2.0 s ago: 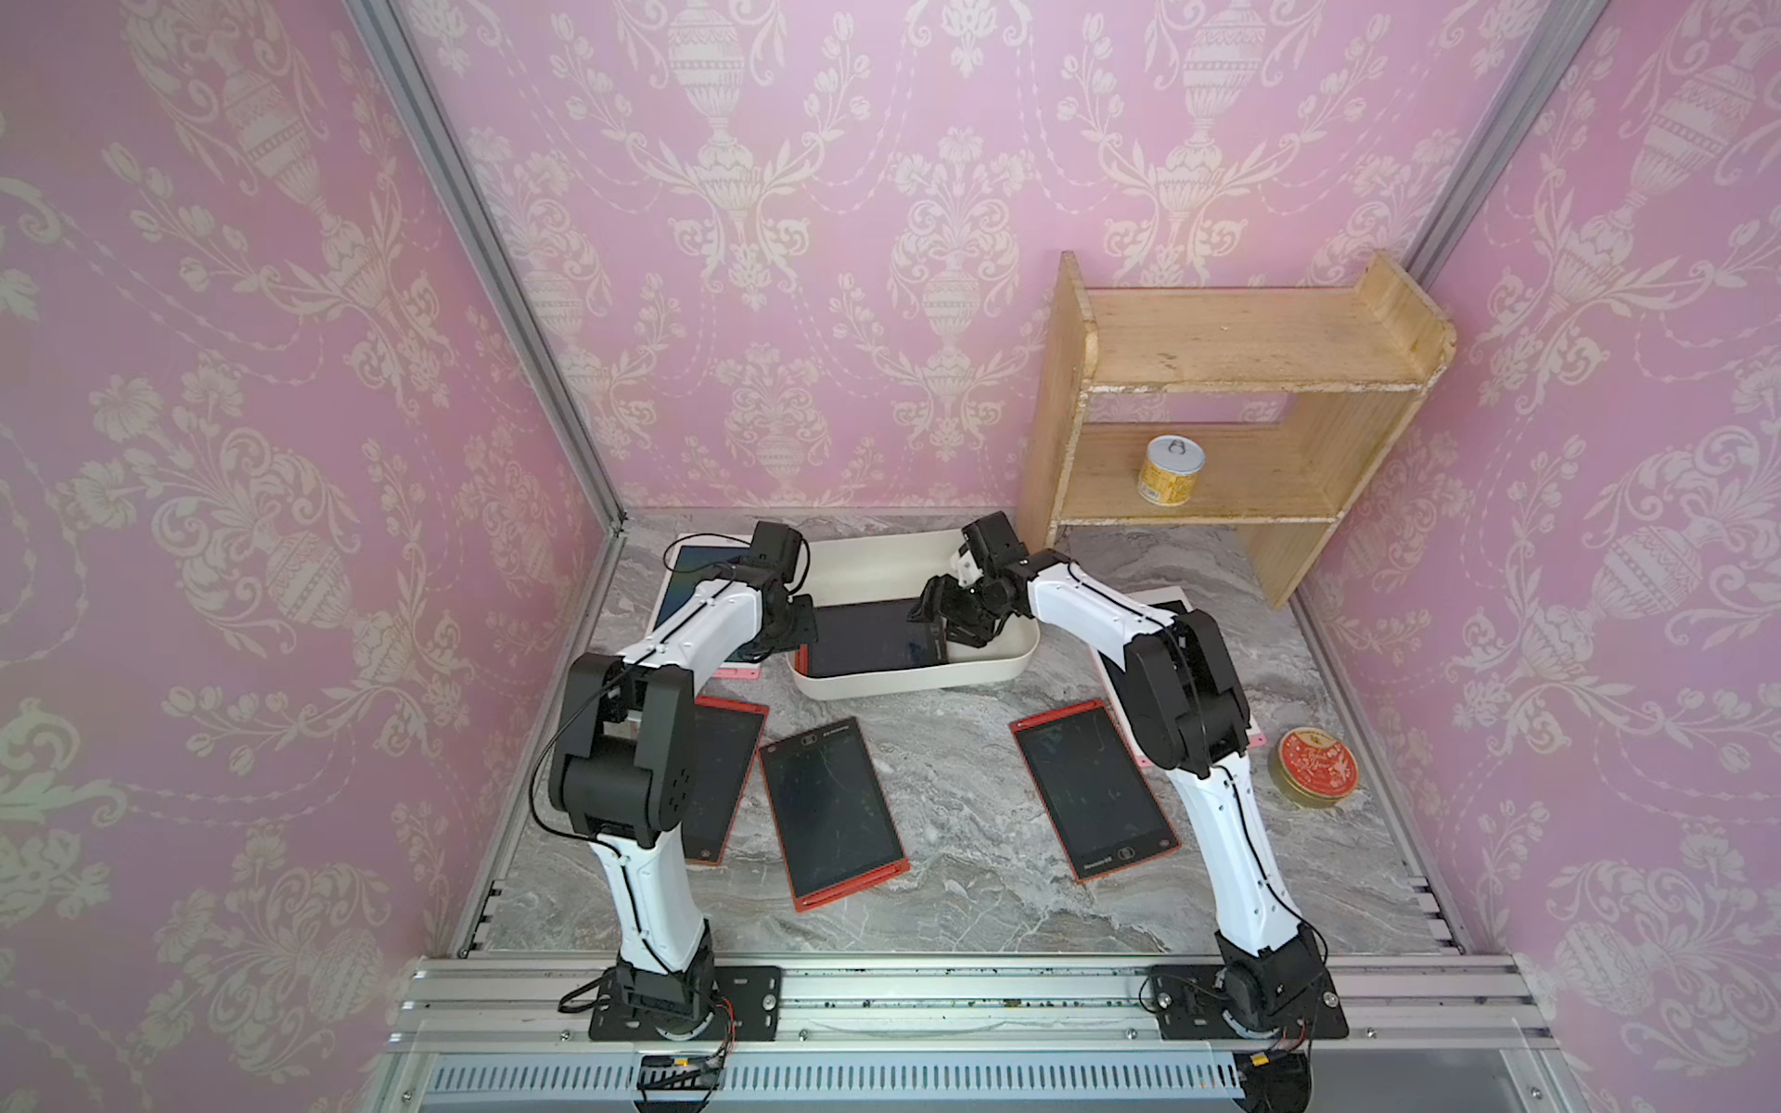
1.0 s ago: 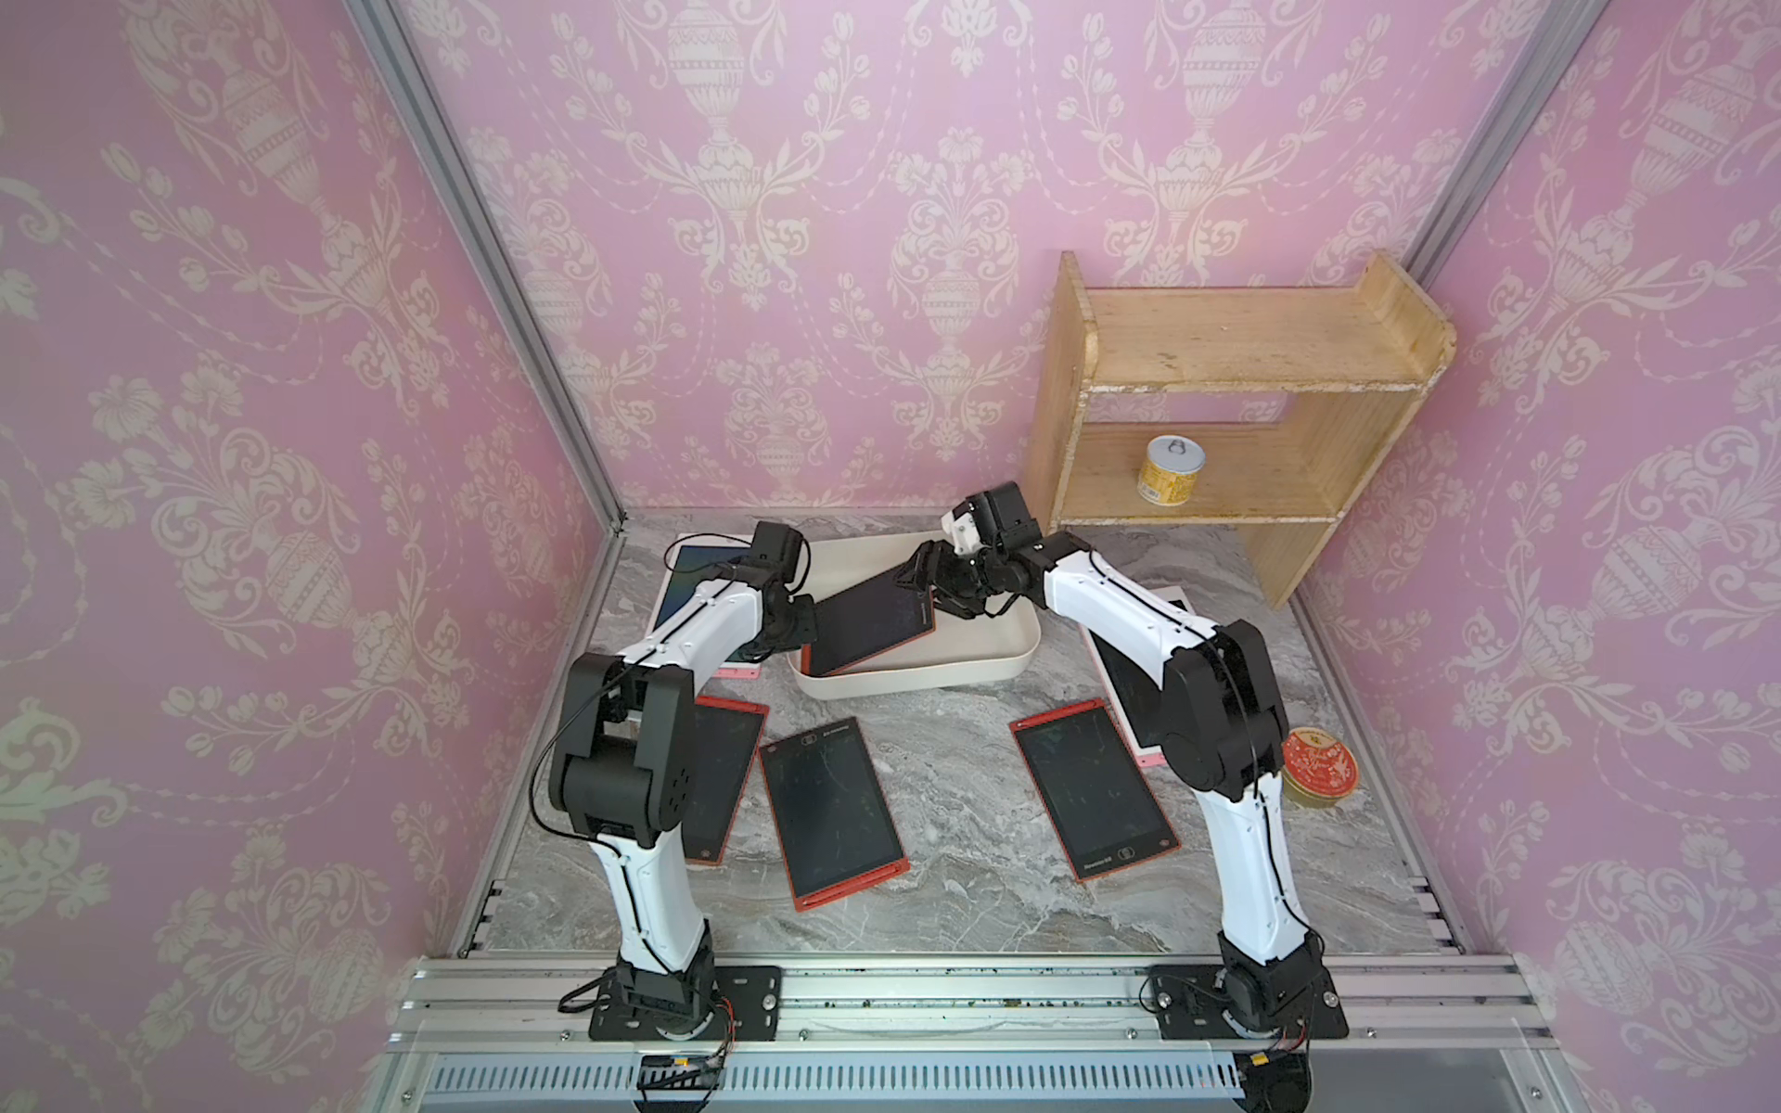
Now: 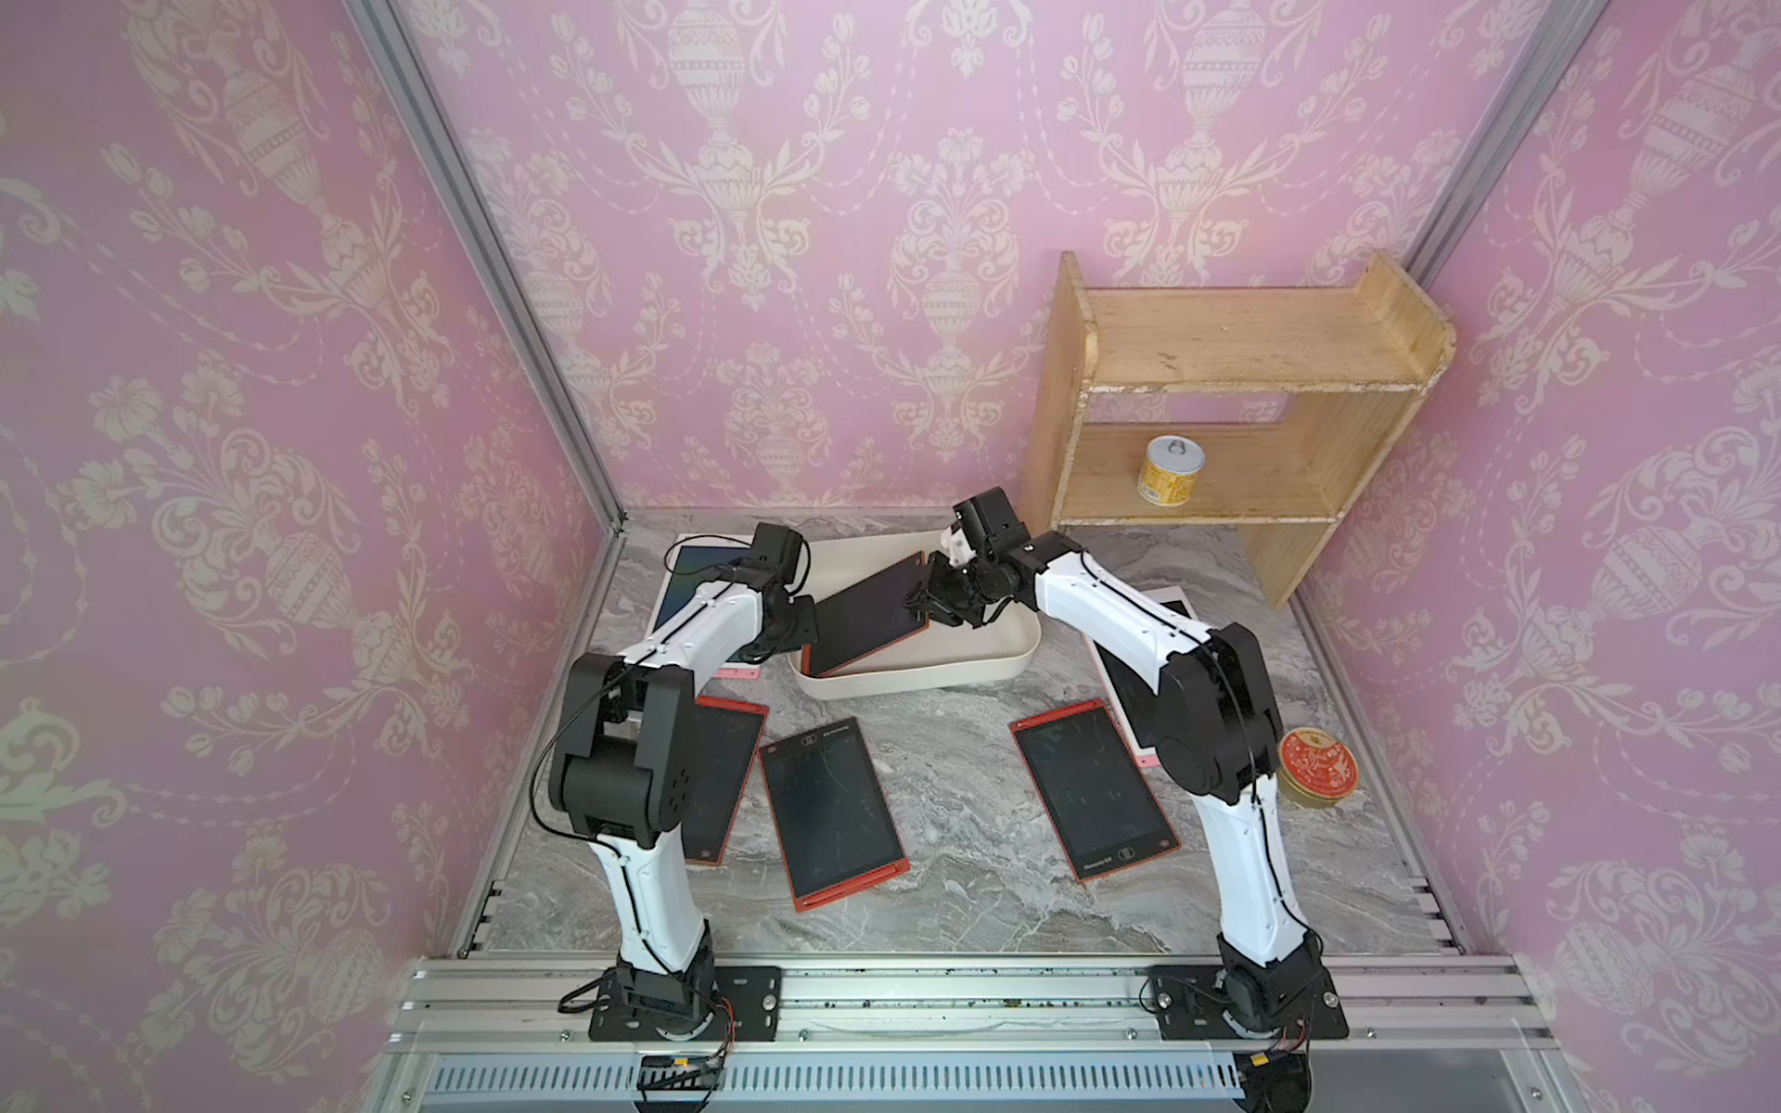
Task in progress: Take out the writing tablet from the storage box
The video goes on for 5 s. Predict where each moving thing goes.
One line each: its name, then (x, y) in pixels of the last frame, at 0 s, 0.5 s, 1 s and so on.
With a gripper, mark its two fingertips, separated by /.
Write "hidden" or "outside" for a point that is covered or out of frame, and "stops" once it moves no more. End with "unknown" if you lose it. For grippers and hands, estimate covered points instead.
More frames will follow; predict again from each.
red-framed black writing tablet: (865, 612) (868, 612) (880, 606) (907, 584) (951, 609) (989, 667) (1005, 711) (1010, 732) (1010, 749) (994, 753) (984, 756)
robot's left gripper: (789, 639)/(792, 639) (790, 639)/(794, 638) (786, 639)/(801, 636) (757, 625)/(819, 611) (740, 604)/(810, 587) (730, 617)/(801, 597) (730, 625)/(801, 604) (734, 634)/(805, 614) stops
robot's right gripper: (902, 597)/(920, 609) (906, 606)/(908, 607) (914, 602)/(916, 604) (939, 582)/(940, 584) (989, 607)/(990, 609) (1031, 681)/(1032, 684) (1034, 730)/(1035, 733) (1037, 752)/(1038, 755) (1026, 765)/(1027, 768) (1003, 762)/(1005, 766) (990, 768)/(1000, 785)

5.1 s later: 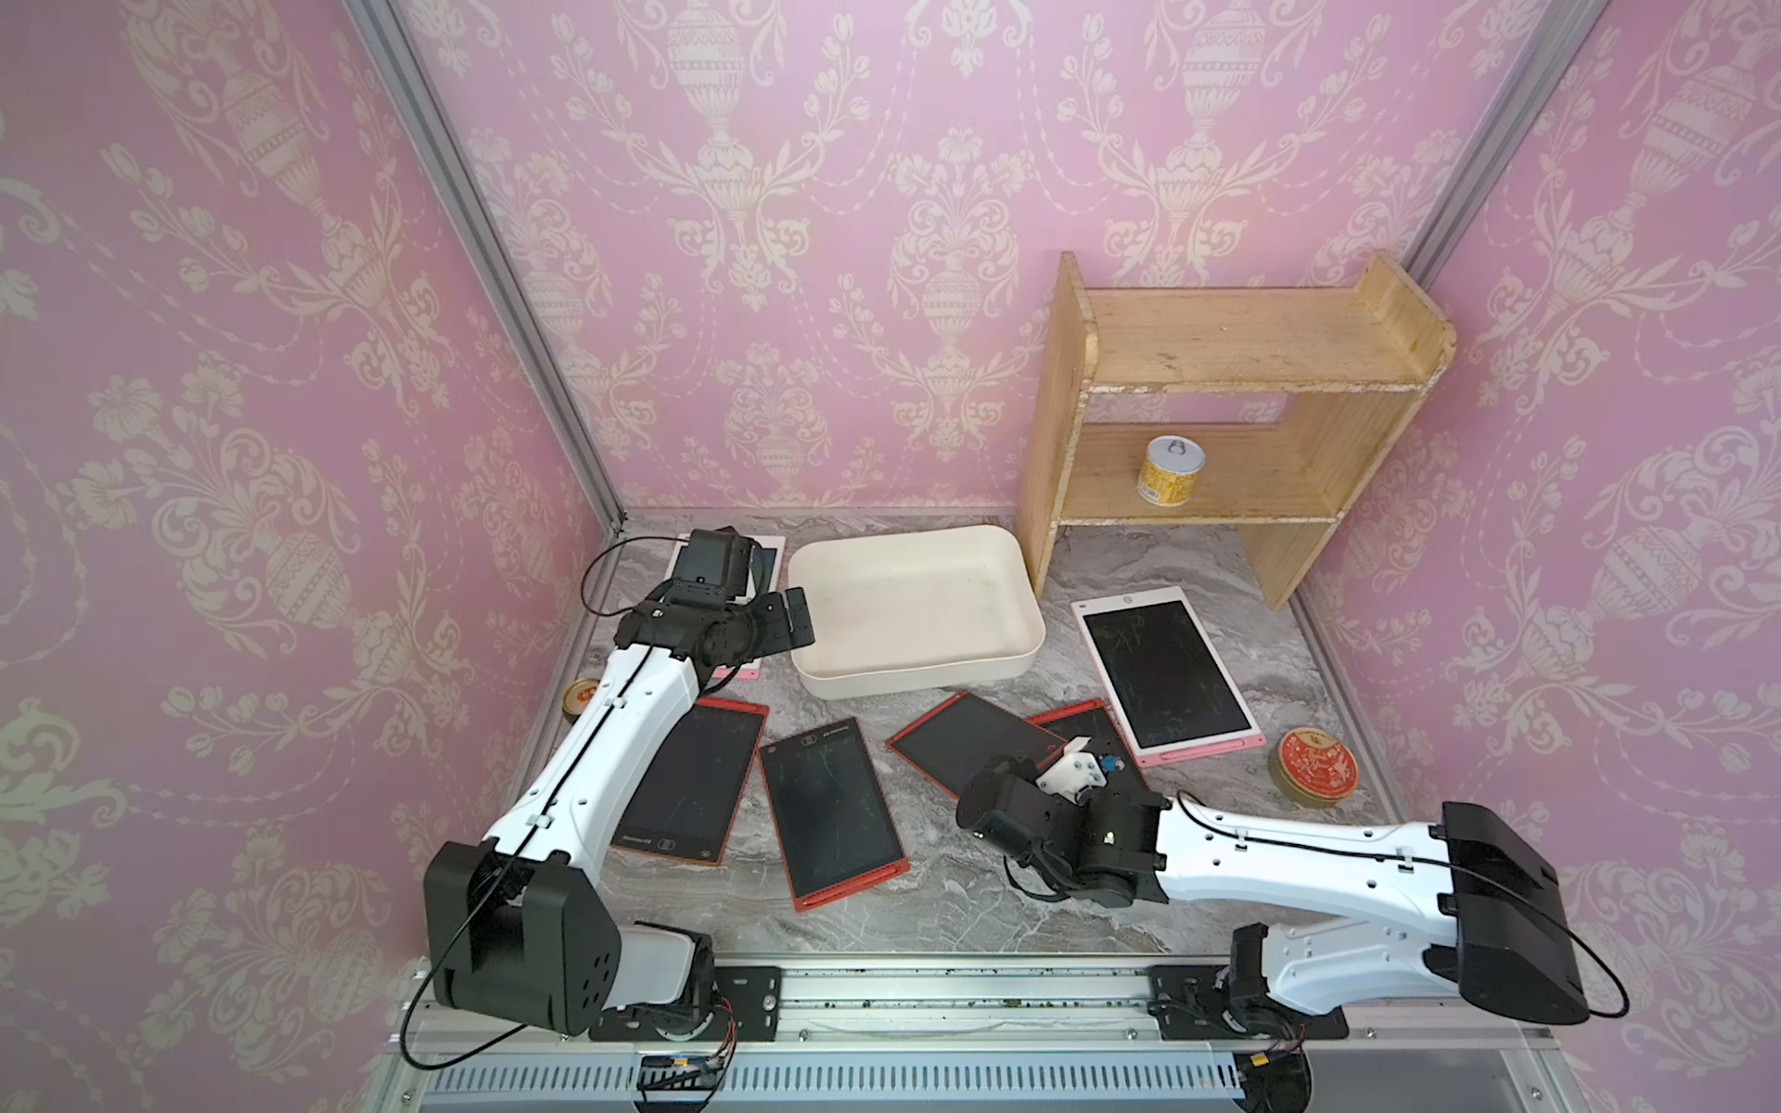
robot's right gripper: (988, 769)/(998, 788) (981, 779)/(994, 802) (980, 782)/(1000, 813) (969, 776)/(994, 815) (1030, 736)/(1071, 774) (1047, 770)/(1102, 776) (1054, 801)/(1107, 800) (1039, 820)/(1091, 814) (1019, 821)/(1070, 813) (1034, 789)/(1083, 776) (1029, 783)/(1074, 765)

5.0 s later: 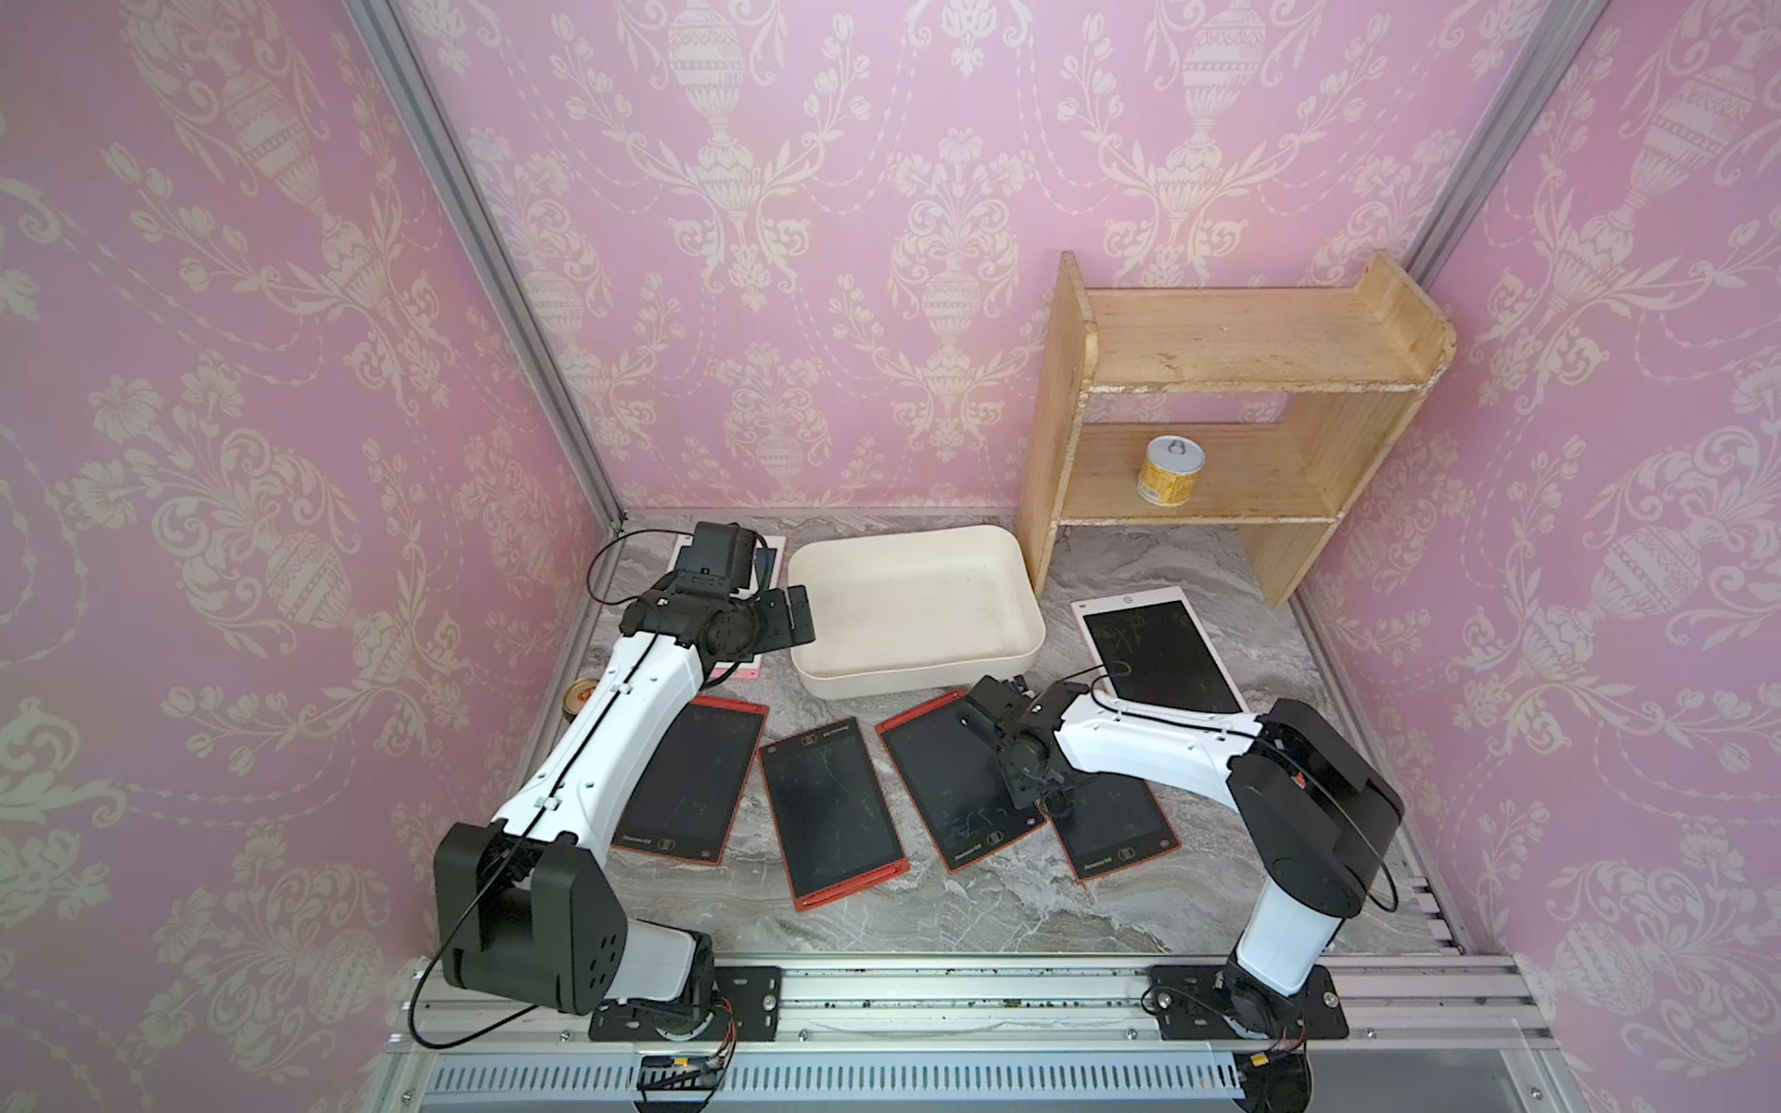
robot's left gripper: (735, 635)/(806, 619) (733, 638)/(805, 622) (732, 639)/(804, 622) (712, 620)/(786, 606) (693, 640)/(767, 634) (695, 658)/(766, 658) stops
robot's right gripper: (1029, 783)/(1074, 765) (1028, 783)/(1071, 764) (1021, 789)/(1065, 771) (1071, 685)/(1147, 682) (1149, 621)/(1228, 634) (1160, 625)/(1235, 638) (1156, 659)/(1229, 666) (1150, 657)/(1220, 664) (1137, 654)/(1203, 658) (1129, 664)/(1194, 665) (1126, 664)/(1190, 664)

